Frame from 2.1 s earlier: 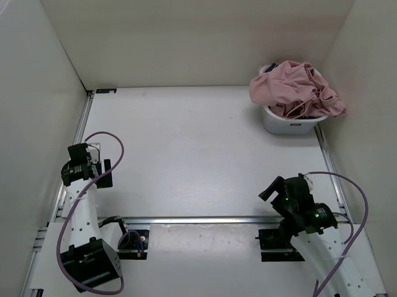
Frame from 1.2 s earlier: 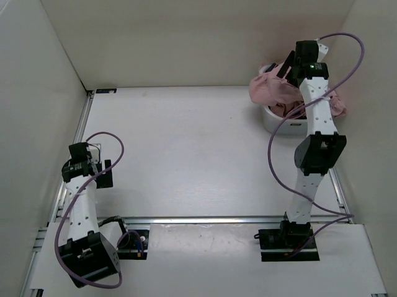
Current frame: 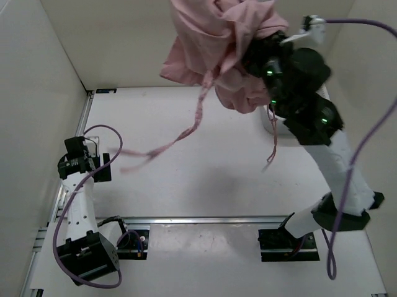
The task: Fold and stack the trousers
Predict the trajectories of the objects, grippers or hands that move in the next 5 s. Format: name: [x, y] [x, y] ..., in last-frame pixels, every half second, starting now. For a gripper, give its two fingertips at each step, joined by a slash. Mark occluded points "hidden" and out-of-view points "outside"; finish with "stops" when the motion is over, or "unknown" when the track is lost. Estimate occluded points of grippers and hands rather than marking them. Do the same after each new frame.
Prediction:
pink trousers: [223, 50] [186, 149] [186, 160] [186, 160] [185, 159] [184, 160] [189, 176] [189, 175] [188, 174] [188, 173] [187, 170]
robot's left gripper: [83, 180]/[105, 178] [78, 166]/[101, 164] [95, 158]/[116, 160] [142, 169]/[154, 183] [152, 179]/[156, 185] [117, 154]/[117, 154] [87, 171]/[87, 171] [63, 134]/[75, 139] [117, 152]/[130, 168] [141, 177]/[148, 194] [130, 150]/[141, 164]
robot's right gripper: [242, 42]/[243, 42] [179, 116]/[192, 120] [214, 141]/[232, 148] [236, 171]/[249, 179] [228, 160]/[233, 164] [265, 141]/[265, 141] [278, 157]/[278, 157] [285, 169]/[285, 169] [282, 175]/[282, 175] [280, 176]/[280, 176] [274, 178]/[274, 178]

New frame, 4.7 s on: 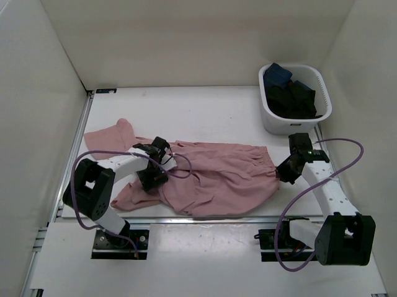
pink trousers: [187, 173] [186, 168] [185, 165] [185, 165] [185, 165] [185, 165] [185, 165] [185, 165] [188, 161] [191, 143] [195, 157]
robot's left gripper: [136, 171]/[145, 187] [125, 139]/[134, 150] [127, 183]/[133, 194] [130, 178]/[135, 188] [133, 175]/[139, 185] [134, 178]/[135, 179] [125, 173]/[133, 182] [126, 176]/[133, 184] [128, 179]/[128, 179] [58, 126]/[58, 126] [56, 200]/[56, 200]
robot's right gripper: [279, 178]/[279, 178] [273, 176]/[273, 176] [273, 174]/[273, 174] [273, 174]/[273, 174] [273, 174]/[273, 174] [274, 174]/[274, 174] [274, 174]/[274, 174] [275, 174]/[275, 174] [275, 174]/[275, 174] [300, 120]/[300, 120] [299, 179]/[299, 179]

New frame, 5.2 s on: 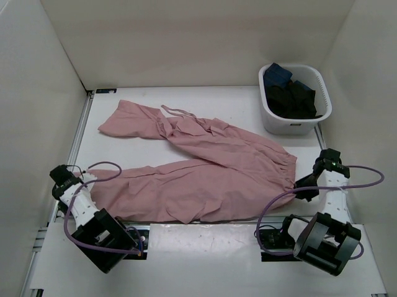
pink trousers: [196, 171] [197, 173] [197, 173] [196, 174] [196, 174] [196, 174] [196, 174] [196, 176] [195, 181] [195, 181] [194, 177]
robot's left gripper: [67, 213]/[67, 213] [58, 224]/[73, 230] [44, 178]/[60, 182] [69, 174]/[82, 176] [112, 101]/[127, 105] [122, 108]/[137, 111] [132, 112]/[132, 112] [117, 124]/[117, 124] [104, 181]/[114, 188] [95, 148]/[107, 151] [106, 159]/[106, 159]
robot's right gripper: [295, 196]/[295, 196] [298, 193]/[309, 212] [289, 173]/[296, 181] [288, 190]/[289, 193] [298, 144]/[308, 160] [292, 146]/[303, 161] [296, 150]/[310, 164] [289, 161]/[297, 170] [293, 165]/[295, 167] stops

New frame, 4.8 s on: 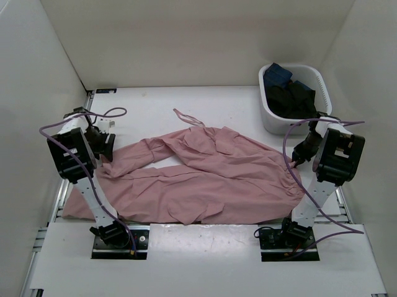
pink trousers: [195, 181] [193, 173] [191, 178] [189, 189] [189, 193] [189, 194] [189, 194] [189, 195] [191, 178] [189, 165] [189, 165]
robot's left gripper: [100, 158]/[112, 160] [91, 124]/[91, 124] [76, 142]/[76, 142] [62, 174]/[62, 174] [56, 182]/[56, 182] [68, 216]/[68, 216] [39, 194]/[56, 202] [83, 206]/[94, 211] [84, 178]/[94, 182] [81, 165]/[95, 169] [73, 176]/[89, 180]
robot's right gripper: [294, 165]/[295, 167] [299, 154]/[301, 155] [303, 156]/[305, 157] [305, 181]/[306, 183] [306, 193]/[308, 195] [301, 205]/[308, 214] [303, 170]/[316, 183] [267, 196]/[270, 198] [277, 169]/[278, 171] [278, 147]/[293, 158] [274, 186]/[285, 200]

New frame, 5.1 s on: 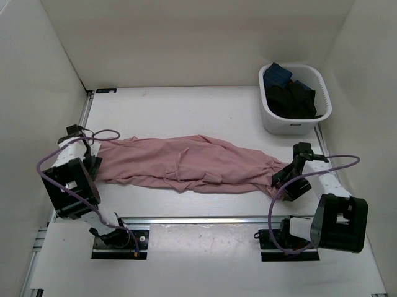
pink trousers: [189, 165] [190, 164] [193, 163] [193, 163] [193, 163] [196, 163] [216, 162] [205, 165] [198, 166] stops
robot's left gripper: [73, 180]/[89, 184] [73, 181]/[89, 186] [83, 181]/[83, 181] [75, 171]/[75, 171] [81, 183]/[82, 183] [78, 186]/[88, 188] [89, 161]/[103, 164] [119, 170]/[132, 173] stops
robot's right gripper: [274, 186]/[284, 199] [288, 179]/[288, 180] [300, 164]/[300, 165] [306, 172]/[306, 172] [290, 170]/[302, 186] [294, 173]/[294, 173] [316, 131]/[317, 132] [228, 154]/[229, 154] [196, 166]/[215, 163] [221, 144]/[221, 144] [221, 160]/[236, 161]

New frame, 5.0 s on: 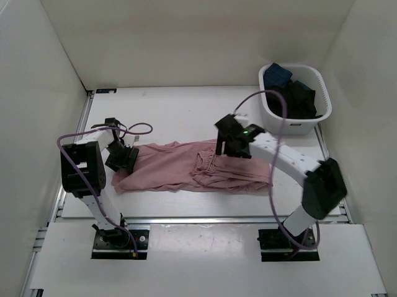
pink trousers: [196, 166] [199, 166] [207, 167] [222, 168] [213, 181] [213, 182] [216, 180] [219, 177] [214, 162] [204, 159] [199, 157]
robot's left gripper: [119, 172]/[132, 175] [119, 172]/[132, 175] [118, 166]/[133, 169] [141, 159]/[155, 166] [163, 183]/[163, 183] [161, 165]/[170, 171] [167, 187]/[175, 195] [180, 174]/[180, 174] [179, 159]/[179, 159] [168, 152]/[171, 153] [133, 121]/[146, 128]
robot's right gripper: [222, 152]/[242, 155] [252, 163]/[268, 173] [265, 170]/[265, 170] [247, 132]/[248, 132] [202, 159]/[203, 159] [232, 157]/[233, 157] [249, 160]/[250, 160] [238, 152]/[239, 152] [207, 157]/[208, 157] [176, 170]/[193, 163] [218, 146]/[220, 146]

